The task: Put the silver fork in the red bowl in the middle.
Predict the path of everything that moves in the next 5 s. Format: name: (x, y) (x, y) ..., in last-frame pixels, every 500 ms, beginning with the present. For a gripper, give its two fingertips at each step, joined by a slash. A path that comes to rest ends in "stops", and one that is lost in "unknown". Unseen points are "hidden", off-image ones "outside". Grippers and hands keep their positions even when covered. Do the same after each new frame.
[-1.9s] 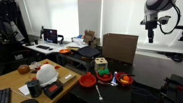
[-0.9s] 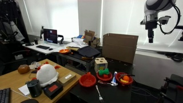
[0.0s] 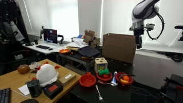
gripper: (140, 48)/(139, 49) (125, 52)/(122, 54) (117, 60)/(113, 62) (111, 66)/(107, 70) (108, 71)/(104, 75) (104, 75)/(100, 79) (104, 80)/(97, 84) (104, 82)/(97, 85) (105, 87)/(96, 90) (104, 89)/(95, 92) (104, 92)/(95, 95)

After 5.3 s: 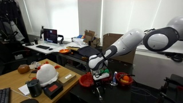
silver fork: (99, 94) (100, 94) (100, 94) (102, 92) (106, 86) (111, 78) (113, 71) (110, 68) (106, 69) (104, 69) (102, 72)
gripper: (104, 93)/(96, 96) (101, 93)/(97, 95) (100, 94)/(99, 94) (102, 92)/(101, 93) (105, 86)/(104, 86) (112, 79)/(111, 79) (114, 70)/(114, 70) (109, 68)/(109, 68) (106, 69)/(106, 69) (104, 69)/(104, 69) (102, 72)/(102, 73)

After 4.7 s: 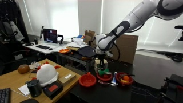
silver fork: (103, 70) (102, 73) (103, 74) (105, 74) (105, 74) (104, 75) (104, 76) (104, 74) (104, 74) (103, 75) (102, 76)
gripper: (102, 70)/(102, 70) (102, 73)/(102, 74) (103, 73)/(103, 74) (105, 74)/(105, 74) (105, 74)/(105, 74) (104, 75)/(104, 75) (103, 76)/(104, 76) (105, 74)/(105, 74) (104, 74)/(105, 75) (104, 74)/(104, 76) (103, 72)/(106, 77)

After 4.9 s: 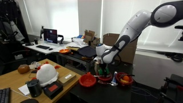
gripper: (104, 73)/(105, 77) (104, 71)/(106, 77) (105, 72)/(107, 77) (106, 71)/(107, 76) (109, 71)/(108, 76) (111, 73)/(108, 77) (109, 70)/(105, 74) (112, 66)/(106, 71) (113, 58)/(106, 62) (115, 50)/(108, 54) (123, 45)/(115, 47)

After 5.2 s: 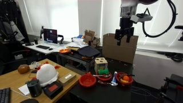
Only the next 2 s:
gripper: (127, 43)/(118, 45) (133, 39)/(124, 40) (139, 38)/(130, 40) (145, 36)/(138, 39) (145, 32)/(140, 36)

